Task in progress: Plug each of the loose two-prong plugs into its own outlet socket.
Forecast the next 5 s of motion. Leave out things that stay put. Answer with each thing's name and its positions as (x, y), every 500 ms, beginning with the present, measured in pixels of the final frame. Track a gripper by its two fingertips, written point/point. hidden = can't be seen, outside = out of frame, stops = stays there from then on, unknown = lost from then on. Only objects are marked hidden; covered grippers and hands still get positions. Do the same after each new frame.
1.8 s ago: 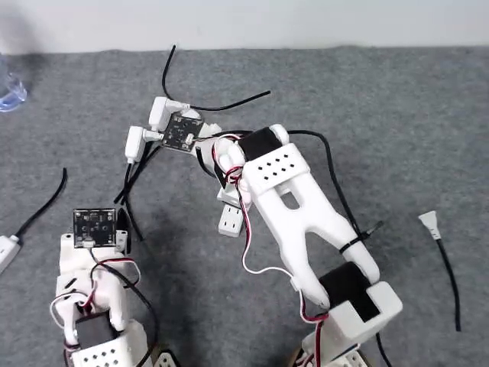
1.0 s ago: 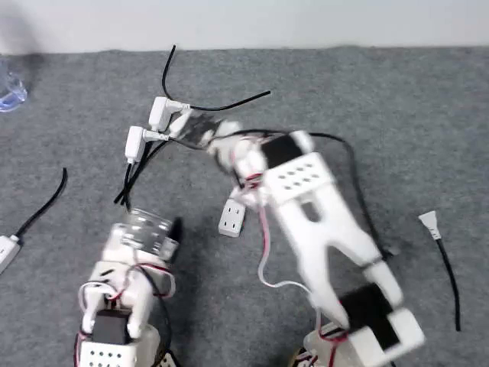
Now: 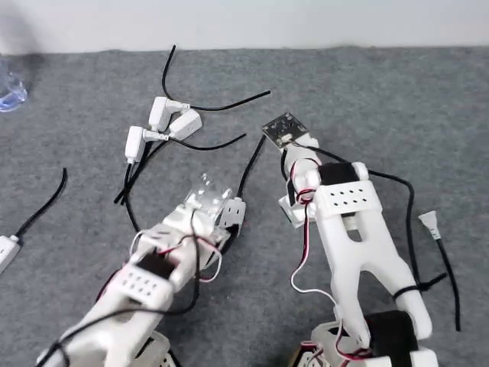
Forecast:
white two-prong plug with black cord: hidden hidden hidden hidden hidden hidden hidden (228, 203) (229, 207) (225, 212) (227, 214)
left gripper: (211, 217)/(236, 226) (216, 216)/(242, 224) (221, 214)/(245, 223) (226, 212)/(244, 225) (224, 210)/(247, 226) (179, 216)/(207, 229) (107, 237)/(127, 239) (89, 249)/(105, 248) stops
right gripper: (294, 212)/(305, 204) (311, 216)/(322, 208) (322, 219)/(333, 212) (322, 220)/(333, 213) (321, 219)/(332, 213) (300, 210)/(311, 202) (252, 201)/(262, 193) (226, 212)/(235, 203) (226, 216)/(235, 206) (223, 220)/(232, 211) (224, 221)/(234, 212)

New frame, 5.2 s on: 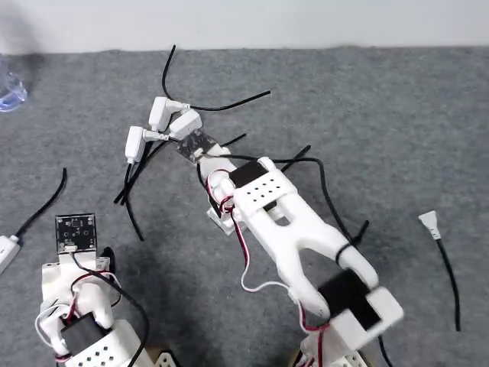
white outlet socket with black cord: (241, 216) (244, 214) (246, 215) (248, 217) (248, 217) (248, 217) (248, 217) (248, 217) (248, 217) (248, 217) (254, 209)
white two-prong plug with black cord: (230, 214) (237, 212) (238, 215) (239, 218) (240, 219) (240, 219) (240, 219) (240, 219) (240, 219) hidden (241, 201)
left gripper: (92, 248)/(109, 247) (92, 248)/(109, 247) (92, 248)/(109, 247) (92, 248)/(109, 247) (92, 248)/(109, 247) (93, 248)/(109, 247) (115, 244)/(132, 245) (171, 234)/(189, 241) (201, 226)/(232, 246) (220, 215)/(255, 242) (230, 206)/(263, 230)
right gripper: (228, 220)/(237, 211) (233, 218)/(242, 209) (234, 221)/(243, 212) (236, 224)/(245, 214) (236, 226)/(247, 215) (234, 221)/(249, 208) (261, 205)/(278, 192) (330, 187)/(349, 178) (341, 206)/(359, 201) (335, 214)/(352, 210) (333, 215)/(350, 211)

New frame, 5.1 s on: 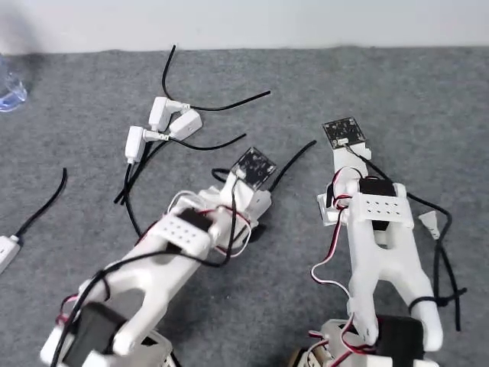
white outlet socket with black cord: (255, 207) (267, 196) (250, 186) (250, 186) (261, 185) (262, 187) (262, 187) (262, 191) (259, 211) stops
white two-prong plug with black cord: (241, 201) (248, 184) (231, 174) (231, 174) (241, 174) (246, 174) (246, 174) (243, 179) (235, 207) stops
left gripper: (231, 205)/(264, 228) (236, 193)/(258, 211) (205, 167)/(221, 178) (218, 168)/(234, 181) (234, 168)/(248, 181) (238, 155)/(251, 164) (249, 164)/(268, 174) (253, 182)/(273, 195) (228, 171)/(247, 181) (222, 154)/(244, 165) (232, 186)/(256, 202)

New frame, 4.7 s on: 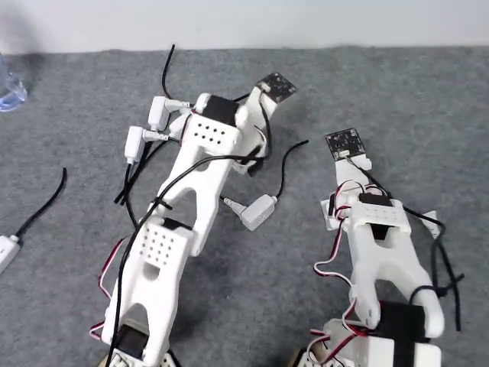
white outlet socket with black cord: (259, 211) (259, 211) (258, 206) (239, 190) (220, 173) (209, 164) stops
white two-prong plug with black cord: (235, 207) (235, 207) (235, 203) (216, 186) (198, 169) (187, 159) stops
white outlet socket with black cord: (5, 252) (5, 252) (5, 252) (5, 252) (5, 252) (5, 252) (5, 252) (5, 252) (4, 252) (5, 253) (26, 250)
left gripper: (225, 159)/(253, 174) (236, 204)/(258, 222) (241, 203)/(260, 221) (223, 184)/(241, 198) (204, 164)/(223, 176) (149, 145)/(171, 155) (50, 167)/(66, 180) (0, 227)/(6, 242) (0, 243)/(13, 257) (1, 248)/(12, 261) (14, 244)/(31, 259)

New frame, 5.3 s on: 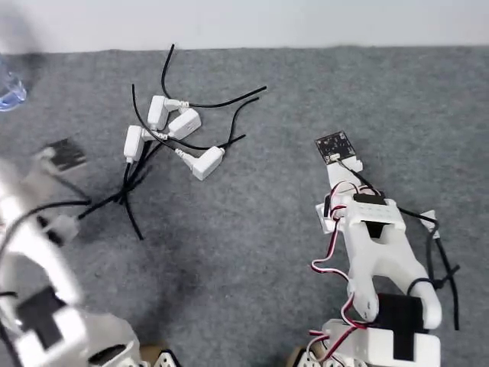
white outlet socket with black cord: (60, 230) (204, 206) (241, 217) (254, 228) (254, 236) stops
white two-prong plug with black cord: (431, 225) (431, 225) (431, 225) (431, 225) (431, 225) (431, 225) (431, 225) (430, 233) (427, 240) (426, 242) (419, 237)
left gripper: (47, 224)/(60, 242) (195, 199)/(209, 218) (233, 209)/(246, 228) (246, 220)/(261, 241) (233, 223)/(254, 245) (207, 220)/(229, 236) (180, 228)/(201, 238) stops
right gripper: (332, 222)/(349, 217) (337, 223)/(353, 218) (346, 223)/(363, 219) (346, 223)/(363, 219) (346, 223)/(363, 219) (364, 222)/(383, 218) (410, 217)/(432, 217) (413, 227)/(439, 225) (411, 237)/(435, 231) (417, 242)/(432, 235) (412, 237)/(425, 231)

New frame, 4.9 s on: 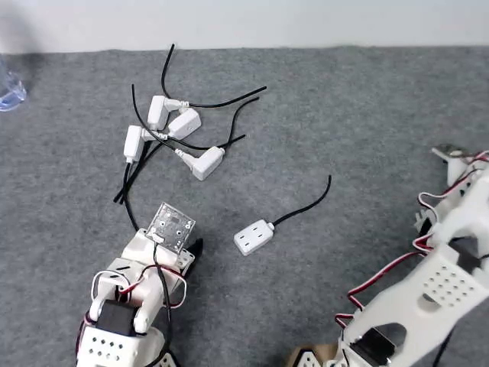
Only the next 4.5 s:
white two-prong plug with black cord: (432, 241) (367, 222) (358, 218) (372, 225) (335, 234) (317, 250) (309, 251) (307, 250) (306, 245) (305, 240)
right gripper: (425, 239)/(438, 234) (361, 226)/(372, 217) (351, 222)/(362, 217) (365, 227)/(377, 227) (333, 241)/(339, 230) (318, 258)/(321, 244) (309, 259)/(312, 245) (307, 258)/(310, 244) (306, 253)/(309, 239) (305, 248)/(308, 234)

